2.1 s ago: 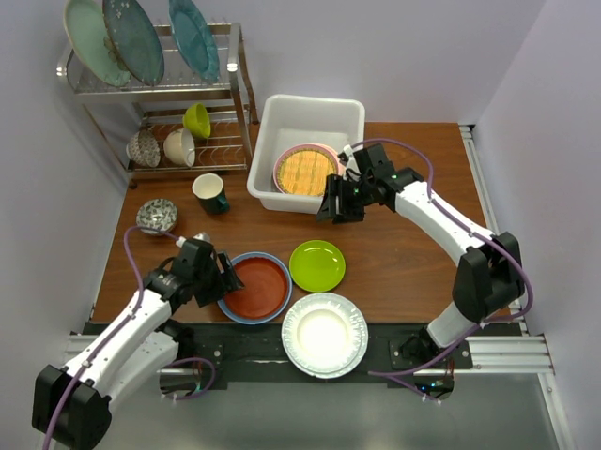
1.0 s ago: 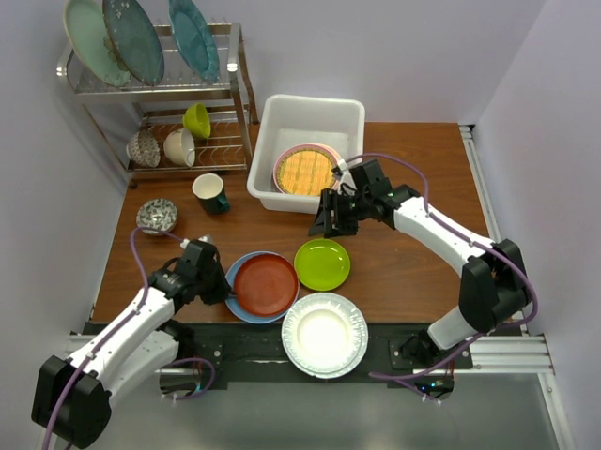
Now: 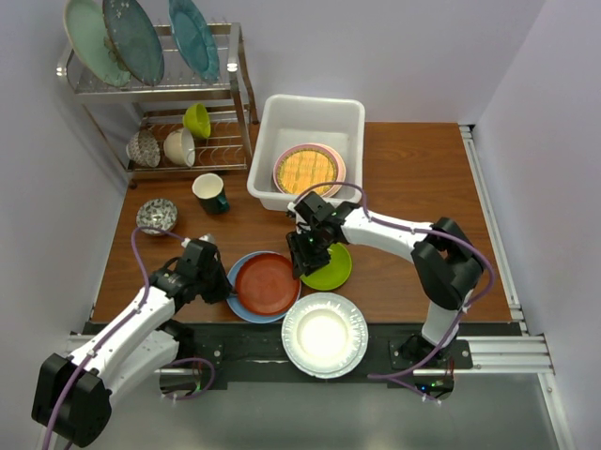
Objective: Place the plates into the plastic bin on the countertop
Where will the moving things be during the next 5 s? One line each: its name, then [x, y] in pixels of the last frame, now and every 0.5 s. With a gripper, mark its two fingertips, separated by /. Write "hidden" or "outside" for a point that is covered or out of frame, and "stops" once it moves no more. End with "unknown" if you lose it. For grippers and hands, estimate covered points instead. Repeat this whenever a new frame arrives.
red plate: [268, 284] [268, 283] [268, 278] [269, 274] [269, 274] [271, 275] [269, 270] [269, 266] [269, 264] stops
robot's left gripper: [236, 292]/[236, 292] [236, 292]/[236, 292] [237, 291]/[237, 291] [234, 290]/[241, 287] [236, 291]/[244, 287] [245, 286]/[245, 286] [242, 277]/[242, 277] [241, 276]/[241, 276] [228, 280]/[253, 266] [219, 265]/[244, 251] [205, 263]/[230, 247]
robot's right gripper: [295, 276]/[305, 274] [298, 274]/[300, 273] [299, 267]/[299, 267] [300, 261]/[301, 261] [300, 261]/[301, 261] [298, 265]/[305, 263] [291, 262]/[307, 257] [299, 257]/[299, 257] [298, 257]/[298, 257] [299, 257]/[299, 257] [304, 254]/[304, 254]

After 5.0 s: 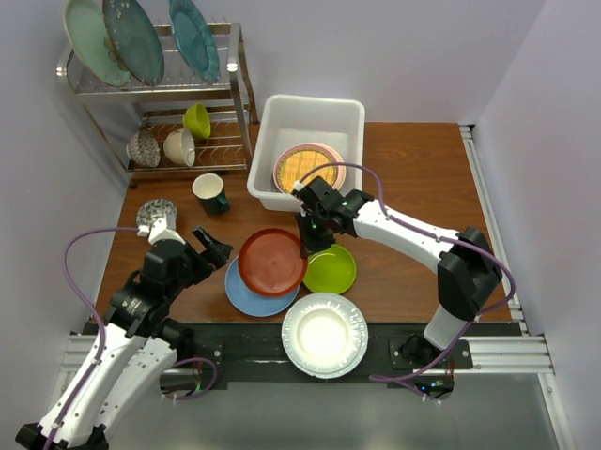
red plate: [272, 262] [278, 238] [287, 211] [287, 177] [304, 160] [304, 155] [304, 164] [304, 171] stops
robot's left gripper: [205, 263]/[230, 247] [203, 265]/[227, 247] [207, 268]/[232, 250] [214, 272]/[239, 255] [218, 271]/[242, 255] [219, 272]/[243, 256] [221, 273]/[245, 258] [221, 273]/[245, 258] [218, 282]/[243, 266] [218, 294]/[241, 280] [224, 298]/[244, 285]
robot's right gripper: [304, 254]/[304, 254] [311, 233]/[311, 233] [319, 210]/[319, 210] [320, 179]/[320, 179] [333, 166]/[333, 166] [331, 164]/[331, 164] [330, 165]/[333, 166] [330, 164]/[344, 168] [336, 163]/[351, 167] [336, 202]/[351, 206] [338, 233]/[352, 236]

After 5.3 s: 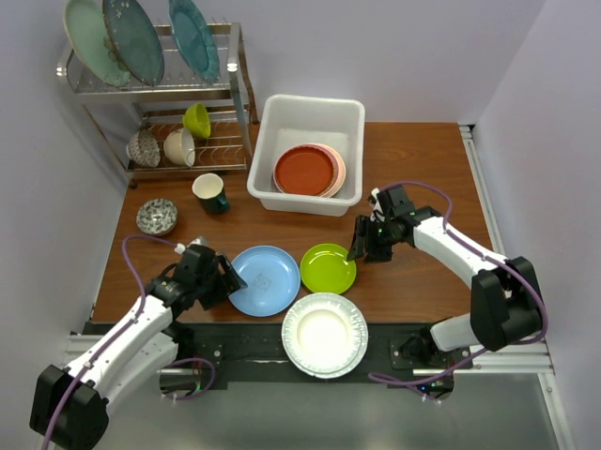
light blue plate: [263, 280] [266, 279] [264, 274] [268, 267] [271, 262] [274, 258] [274, 247] [278, 228] [291, 202] [303, 178] [303, 161]
robot's left gripper: [225, 297]/[245, 284] [237, 295]/[239, 293] [233, 288]/[233, 288] [236, 277]/[236, 277] [241, 277]/[241, 277] [240, 275]/[245, 273] [227, 274]/[249, 261] [211, 255]/[233, 240] [206, 258]/[229, 243] [205, 261]/[229, 246] [204, 263]/[228, 248]
robot's right gripper: [348, 258]/[363, 261] [349, 259]/[363, 262] [339, 252]/[353, 255] [317, 253]/[330, 254] [301, 255]/[312, 256] [307, 257]/[307, 257] [308, 243]/[308, 243] [311, 232]/[311, 232] [330, 197]/[330, 197] [336, 183]/[336, 183] [335, 169]/[335, 169]

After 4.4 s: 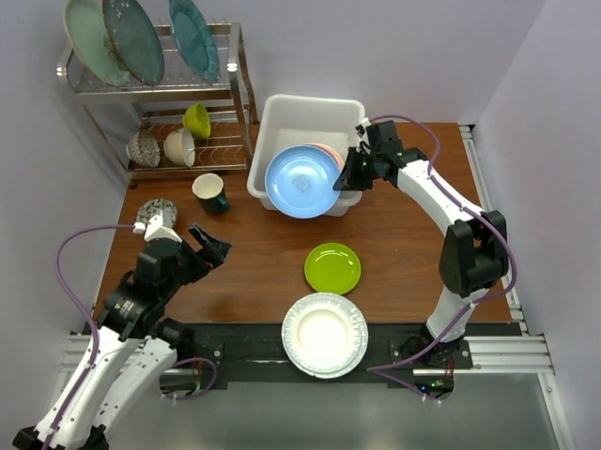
light blue plate: [303, 182] [303, 166] [305, 158] [309, 165] stops
robot's left gripper: [205, 259]/[229, 245] [204, 263]/[228, 248] [204, 265]/[228, 250] [206, 267]/[230, 252] [214, 269]/[237, 255] [231, 269]/[252, 257] [253, 268]/[273, 257] [277, 265]/[296, 259] [300, 272]/[315, 269] [306, 272]/[312, 271] [309, 270]/[309, 270]
robot's right gripper: [336, 187]/[336, 188] [335, 172]/[335, 172] [336, 164]/[336, 164] [338, 168]/[341, 170] [336, 158]/[351, 165] [344, 160]/[360, 167] [346, 180]/[362, 187] [349, 203]/[365, 211] [351, 213]/[366, 220] [353, 222]/[368, 229] [354, 224]/[369, 230]

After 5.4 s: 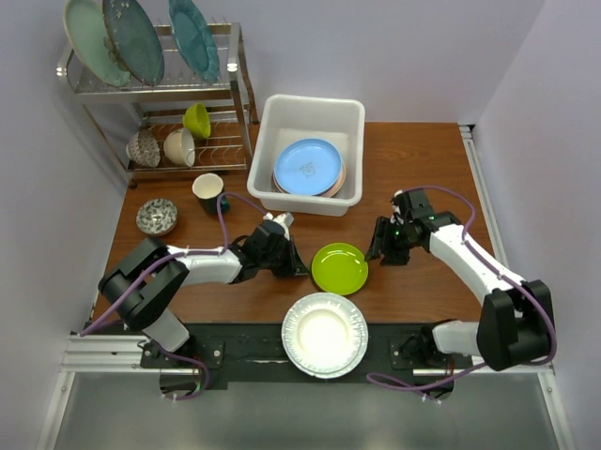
lime green plate: [340, 269] [340, 269] [340, 268] [339, 264] [340, 260] [341, 254] [338, 238] [331, 221] [324, 202] [317, 185] [312, 171]
robot's left gripper: [308, 271]/[308, 271] [308, 271]/[308, 271] [305, 272]/[305, 272] [301, 272]/[301, 272] [299, 272]/[299, 272] [290, 273]/[294, 272] [277, 275]/[300, 270] [273, 275]/[300, 270] [271, 277]/[298, 272] [270, 278]/[297, 273] [267, 282]/[295, 277]
robot's right gripper: [367, 258]/[380, 263] [368, 268]/[377, 271] [366, 268]/[371, 269] [367, 267]/[367, 267] [367, 259]/[367, 259] [368, 251]/[368, 251] [366, 235]/[366, 235] [362, 220]/[362, 220] [352, 200]/[352, 200] [345, 186]/[345, 186] [339, 173]/[339, 173]

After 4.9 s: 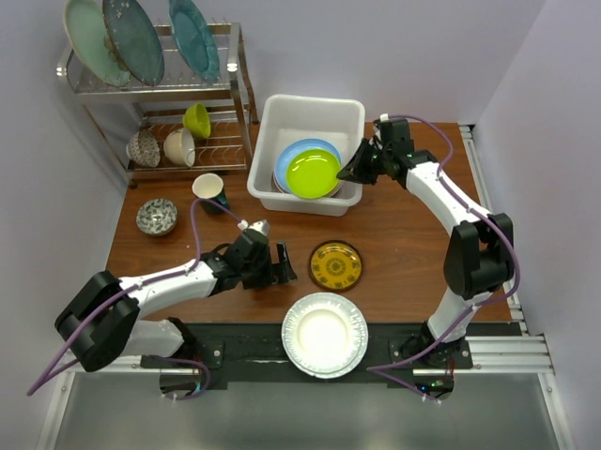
robot's left gripper: [268, 281]/[295, 277] [267, 282]/[294, 277] [266, 284]/[293, 279] [265, 285]/[292, 279] [265, 284]/[291, 279] [266, 283]/[293, 278] [267, 282]/[293, 277] [266, 282]/[292, 276] [267, 277]/[295, 274] [276, 295]/[301, 292] [288, 302]/[305, 299]
robot's right gripper: [340, 176]/[340, 176] [336, 165]/[336, 165] [334, 172]/[334, 172] [332, 167]/[338, 171] [333, 149]/[345, 157] [347, 164]/[361, 170] [359, 224]/[375, 229] [360, 259]/[374, 264] [355, 268]/[365, 272] [356, 268]/[358, 268] [356, 267]/[356, 267]

